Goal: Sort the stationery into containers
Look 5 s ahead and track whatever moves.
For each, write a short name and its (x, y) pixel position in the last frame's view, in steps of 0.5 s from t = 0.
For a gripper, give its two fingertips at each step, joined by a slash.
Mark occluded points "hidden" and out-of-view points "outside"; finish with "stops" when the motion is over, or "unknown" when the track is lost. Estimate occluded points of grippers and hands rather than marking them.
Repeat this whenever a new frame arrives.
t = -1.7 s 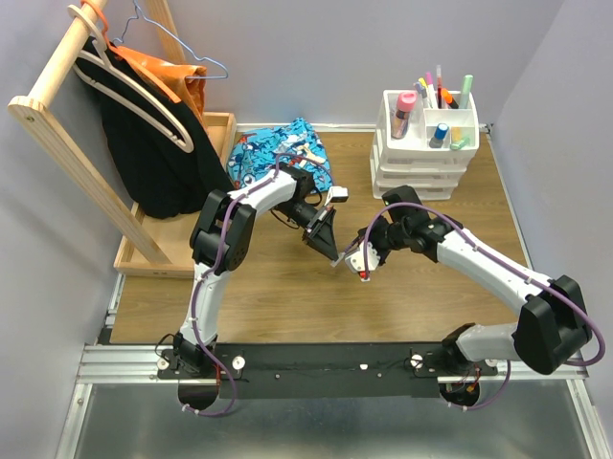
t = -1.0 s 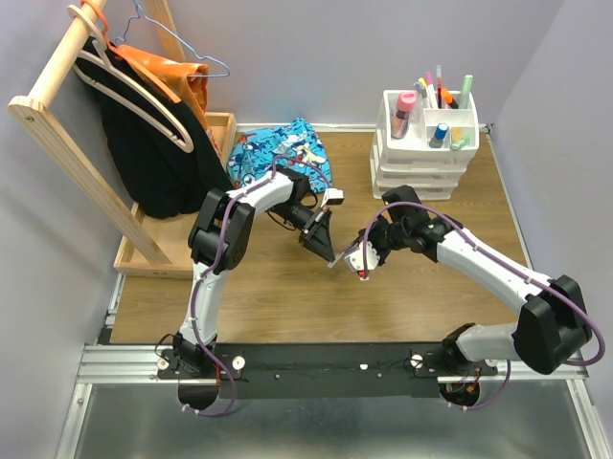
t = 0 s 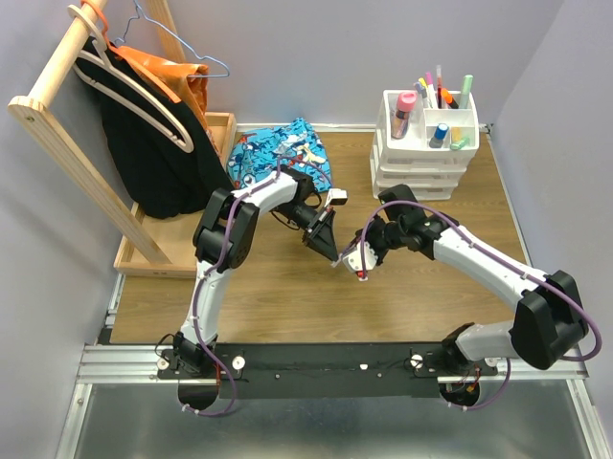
purple pen with clear cap: (347, 251) (348, 250) (350, 247) (351, 244) (347, 245) (342, 247) (332, 246) (325, 227) (332, 178) (349, 127) (347, 128)
robot's left gripper: (338, 259)/(338, 259) (339, 257)/(339, 257) (343, 254)/(343, 254) (341, 247)/(341, 247) (337, 250)/(337, 250) (331, 250)/(331, 250) (309, 238)/(309, 238) (293, 218)/(298, 225) (289, 128)/(306, 147) (320, 78)/(336, 98) (341, 89)/(353, 103)
robot's right gripper: (356, 235)/(356, 235) (356, 236)/(356, 236) (358, 233)/(358, 233) (360, 230)/(360, 230) (359, 237)/(359, 237) (357, 238)/(357, 238) (345, 238)/(345, 238) (339, 223)/(339, 223) (341, 188)/(341, 188) (347, 141)/(347, 141) (345, 142)/(345, 142)

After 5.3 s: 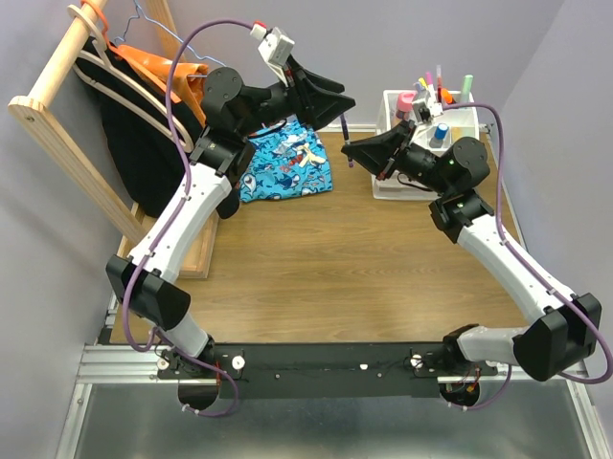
purple pen with clear cap: (346, 131) (347, 127) (347, 126) (347, 126) (346, 127) (346, 127) (341, 125) (340, 128) (355, 112) (376, 89) (377, 78)
robot's left gripper: (344, 85)/(354, 98) (352, 97)/(356, 104) (352, 102)/(358, 110) (351, 97)/(358, 107) (351, 94)/(357, 103) (356, 101)/(356, 101) (359, 105)/(359, 105) (357, 110)/(357, 110) (356, 104)/(356, 104) (355, 122)/(362, 140) (352, 112)/(363, 143)
robot's right gripper: (345, 144)/(345, 144) (346, 140)/(346, 140) (345, 139)/(345, 139) (345, 139)/(345, 139) (345, 140)/(345, 140) (345, 140)/(345, 140) (336, 138)/(336, 138) (335, 139)/(335, 139) (342, 135)/(342, 135) (368, 102)/(368, 102) (368, 91)/(368, 91)

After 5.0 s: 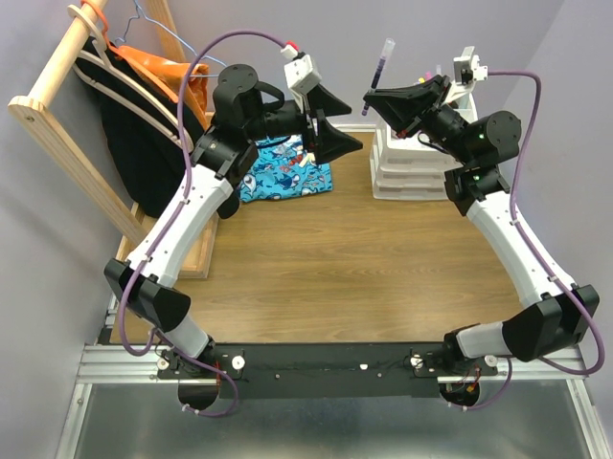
purple pen with clear cap: (377, 77) (377, 77) (376, 77) (372, 79) (376, 83) (379, 85) (377, 84) (377, 84) (407, 74) (428, 70) (431, 74)
robot's left gripper: (352, 110)/(363, 142) (356, 100)/(370, 128) (361, 98)/(372, 119) (368, 106)/(368, 106) (372, 109)/(372, 109) (372, 110)/(372, 110) (372, 110)/(372, 110) (372, 111)/(372, 111) (334, 102)/(349, 122) (327, 115)/(343, 133) (325, 114)/(341, 133)
robot's right gripper: (368, 91)/(368, 91) (368, 92)/(368, 92) (367, 92)/(367, 92) (362, 95)/(362, 95) (361, 94)/(368, 88) (365, 86)/(370, 80) (366, 84)/(370, 80) (369, 79)/(369, 79) (405, 66)/(405, 66) (426, 66)/(426, 66) (427, 66)/(427, 66)

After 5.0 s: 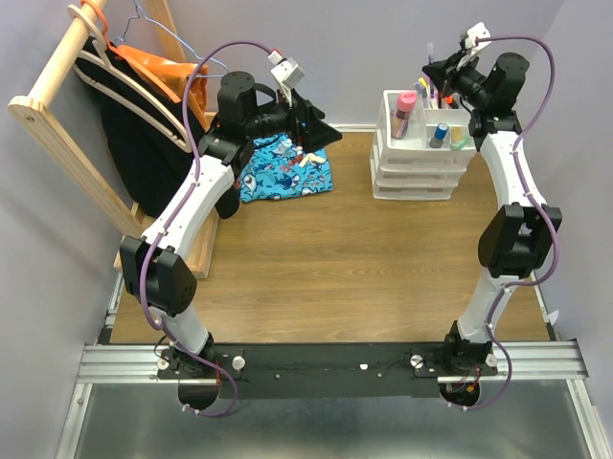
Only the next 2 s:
purple pen with clear cap: (431, 74) (430, 85) (429, 92) stops
robot's left gripper: (325, 114)/(341, 133) (324, 114)/(340, 132) (324, 114)/(340, 132) (327, 112)/(343, 131) (285, 109)/(314, 126)
robot's right gripper: (427, 66)/(427, 66) (426, 77)/(426, 77) (425, 91)/(429, 88) (435, 67)/(447, 60) (459, 108)/(486, 112)

